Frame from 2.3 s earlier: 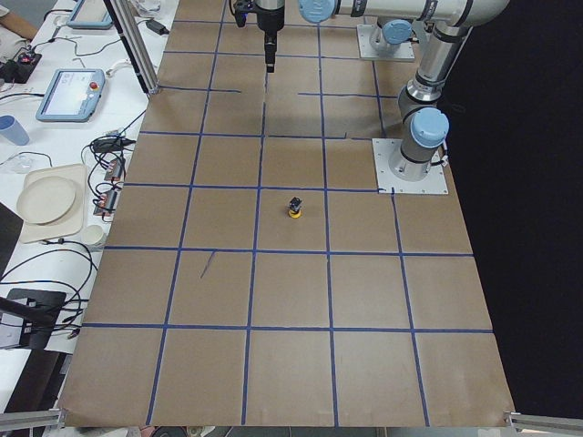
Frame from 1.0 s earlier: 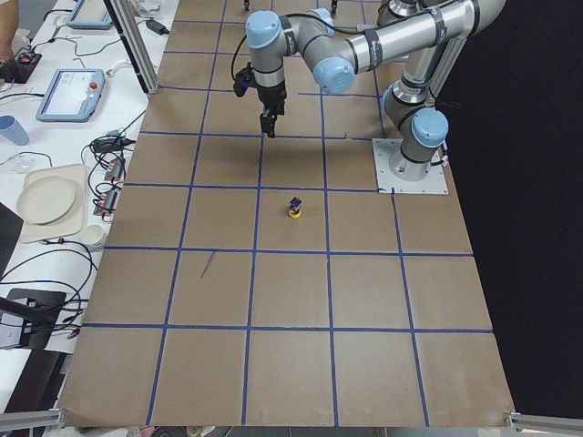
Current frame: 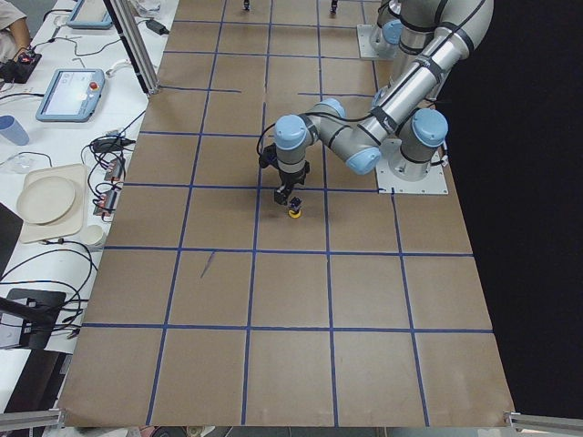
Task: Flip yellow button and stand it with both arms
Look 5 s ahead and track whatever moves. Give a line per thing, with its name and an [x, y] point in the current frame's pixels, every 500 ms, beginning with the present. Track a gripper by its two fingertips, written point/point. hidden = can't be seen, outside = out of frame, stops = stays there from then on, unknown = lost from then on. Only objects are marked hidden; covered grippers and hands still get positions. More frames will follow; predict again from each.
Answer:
yellow push button with black body: [295, 208] [295, 208] [295, 205] [293, 199] [292, 195] hidden hidden hidden hidden hidden hidden
robot's left gripper: [287, 206]/[302, 187] [287, 214]/[303, 196] [290, 214]/[303, 199] [295, 211]/[302, 203] [289, 176]/[296, 168] [275, 107]/[281, 97] [268, 46]/[271, 34] [268, 5]/outside outside outside outside

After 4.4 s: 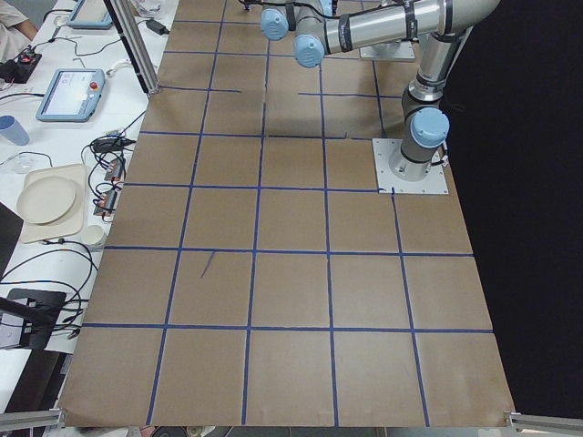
robot's left gripper: outside outside outside outside outside outside outside [250, 25]/outside [263, 60]/[263, 39] [274, 66]/[276, 50] [275, 71]/[277, 54]

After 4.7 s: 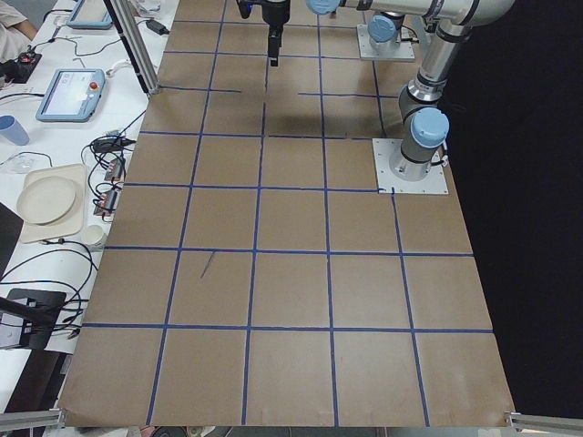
robot's right gripper: outside outside outside outside [289, 4]/[282, 2] [292, 7]/[285, 5] [293, 11]/[286, 9] [296, 10]/[283, 6] outside outside outside

